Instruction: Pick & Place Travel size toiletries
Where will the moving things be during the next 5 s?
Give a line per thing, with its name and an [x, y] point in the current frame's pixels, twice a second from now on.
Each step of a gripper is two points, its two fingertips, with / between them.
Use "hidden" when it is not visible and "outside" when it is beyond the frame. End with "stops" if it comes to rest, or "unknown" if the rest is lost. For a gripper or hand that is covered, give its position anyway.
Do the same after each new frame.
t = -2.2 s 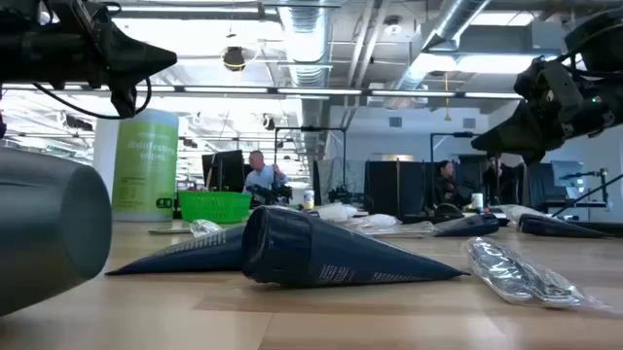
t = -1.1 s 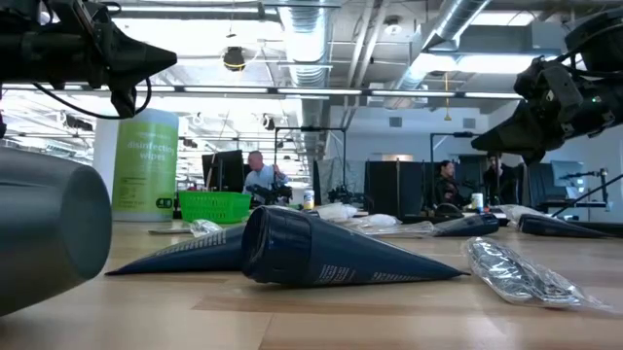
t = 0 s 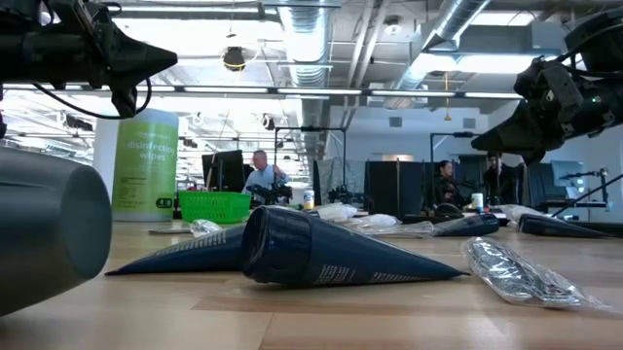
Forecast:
robot's left gripper: [178, 61]/[178, 61] [177, 43]/[177, 43] [168, 37]/[168, 37] outside outside outside outside outside outside outside [291, 0]/outside
robot's right gripper: [471, 146]/[471, 146] [470, 145]/[470, 145] [463, 114]/[463, 114] [492, 3]/[492, 3] outside outside [471, 1]/[471, 1] [471, 61]/[471, 61] [498, 132]/[498, 132] [509, 168]/[515, 167] [494, 193]/[515, 187]

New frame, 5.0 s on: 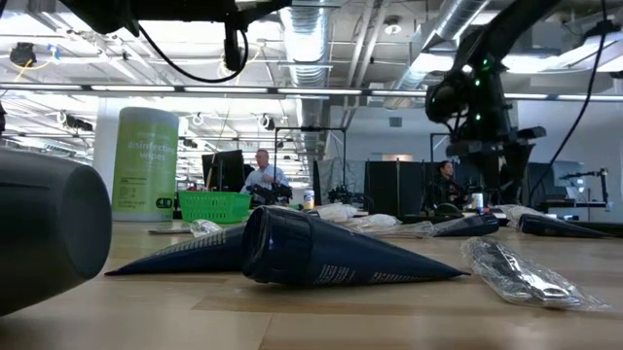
white plastic-wrapped packet: [520, 215] [521, 215] [522, 216] [516, 208] [497, 190] [464, 154] [394, 70] hidden hidden hidden hidden
robot's left gripper: [291, 0]/outside outside outside outside outside [292, 7]/[292, 6] [312, 7]/[312, 6] [321, 19]/[321, 19] outside outside outside
robot's right gripper: [494, 193]/[515, 187] [500, 211]/[516, 205] [517, 221]/[531, 215] [516, 219]/[517, 218] [498, 190]/[498, 190] [452, 136]/[452, 136] [383, 25]/[383, 25] outside outside outside outside

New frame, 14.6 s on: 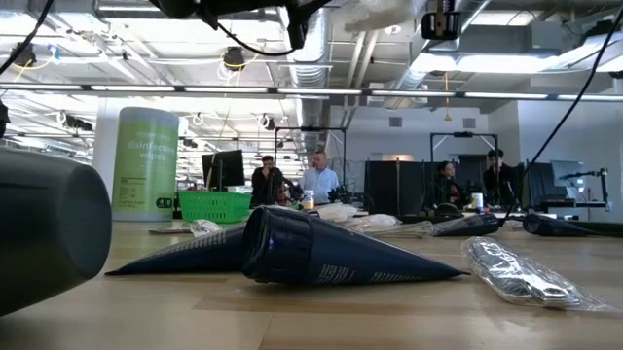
white plastic-wrapped packet: [381, 11] [391, 10] [402, 9] [413, 8] [446, 14] [479, 19] [560, 29] [610, 37] hidden hidden hidden

